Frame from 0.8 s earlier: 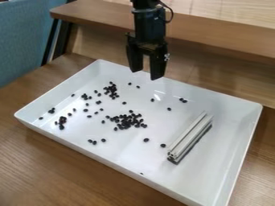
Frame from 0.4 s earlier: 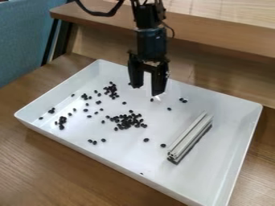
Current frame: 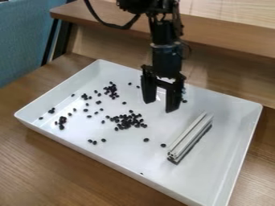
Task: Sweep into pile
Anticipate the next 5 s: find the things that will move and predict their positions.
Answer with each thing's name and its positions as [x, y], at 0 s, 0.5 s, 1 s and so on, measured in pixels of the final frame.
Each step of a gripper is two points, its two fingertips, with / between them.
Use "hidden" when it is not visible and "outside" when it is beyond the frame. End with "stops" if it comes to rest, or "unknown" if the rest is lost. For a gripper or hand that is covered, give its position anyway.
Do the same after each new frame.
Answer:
silver aluminium bar: [190, 136] [190, 136] [190, 136] [190, 136] [189, 135] [180, 133] [156, 123] [131, 111] [110, 106] [98, 102] [95, 100]
black beans: [107, 112] [107, 112] [107, 112] [107, 112] [107, 112] [107, 112] [105, 110] [101, 108] [91, 105] [86, 104] [84, 103]
black robot gripper: [149, 102]/[171, 111] [160, 112]/[184, 122] [170, 121]/[196, 133] [178, 132]/[199, 142] [181, 134]/[196, 144] [173, 133]/[186, 142] [150, 121]/[163, 130] [125, 109]/[138, 117] [104, 104]/[117, 111] [92, 100]/[105, 107] [88, 98]/[101, 105]

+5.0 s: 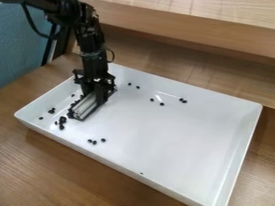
silver aluminium bar: [95, 100] [100, 101] [124, 104] [148, 108] [167, 113] [168, 112] [150, 107] [129, 104] [113, 96] [105, 92] [107, 98]
black robot gripper: [88, 98]/[101, 105] [93, 99]/[107, 106] [117, 103]/[130, 110] [142, 107]/[154, 114] [160, 112]/[173, 120] [162, 110]/[175, 118] [144, 106]/[157, 113] [123, 103]/[136, 109] [106, 95]/[119, 101] [98, 91]/[111, 96] [99, 96]/[113, 102]

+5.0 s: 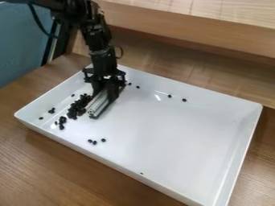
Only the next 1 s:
silver aluminium bar: [107, 98] [112, 100] [117, 102]
black robot gripper: [99, 96]/[113, 102] [108, 89]/[126, 95] [117, 82]/[139, 88]

